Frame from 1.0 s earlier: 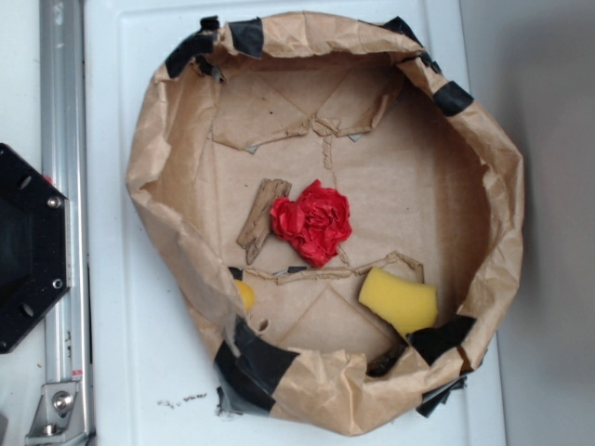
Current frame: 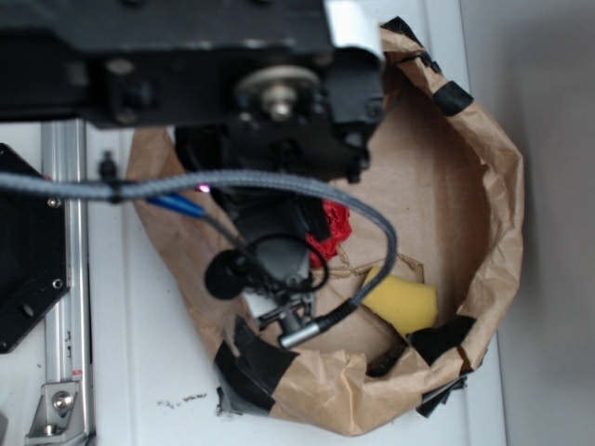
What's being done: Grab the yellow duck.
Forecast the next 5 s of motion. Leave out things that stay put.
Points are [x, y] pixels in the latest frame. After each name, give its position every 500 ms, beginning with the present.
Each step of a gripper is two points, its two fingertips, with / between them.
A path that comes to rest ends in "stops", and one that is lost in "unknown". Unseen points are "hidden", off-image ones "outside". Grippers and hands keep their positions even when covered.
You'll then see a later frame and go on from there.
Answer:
yellow duck: hidden hidden hidden [233, 296] [233, 296] hidden hidden hidden hidden [208, 314] [205, 308]
robot's right gripper: [223, 183]/[270, 286] [228, 184]/[266, 272] [225, 185]/[266, 270] [233, 193]/[277, 269] [240, 214]/[281, 288] [220, 197]/[260, 272] [216, 203]/[255, 279] [229, 237]/[260, 312] [218, 290]/[242, 367] [189, 284]/[219, 360] [196, 290]/[214, 335]

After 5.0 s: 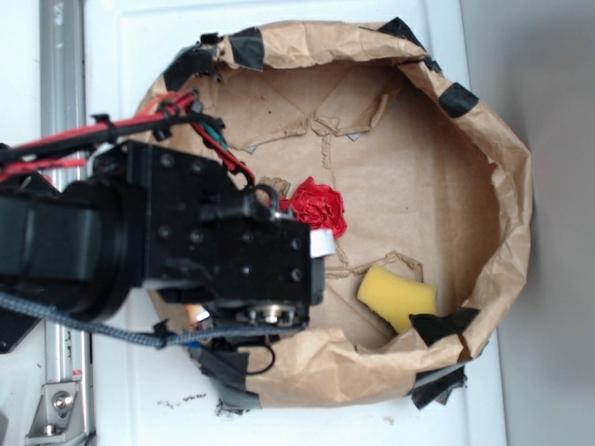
yellow duck: [205, 308] [210, 301] [221, 291] [221, 291] hidden [221, 292] [219, 295] [219, 298] [210, 294] hidden hidden
robot's right gripper: [196, 290]/[214, 335] [228, 265]/[236, 287] [251, 214]/[260, 235] [254, 211]/[265, 234] [234, 228]/[258, 288] [229, 258]/[264, 330] [227, 265]/[259, 339] [222, 273]/[246, 333] [214, 275]/[232, 326] [249, 216]/[270, 270] [278, 176]/[302, 230]

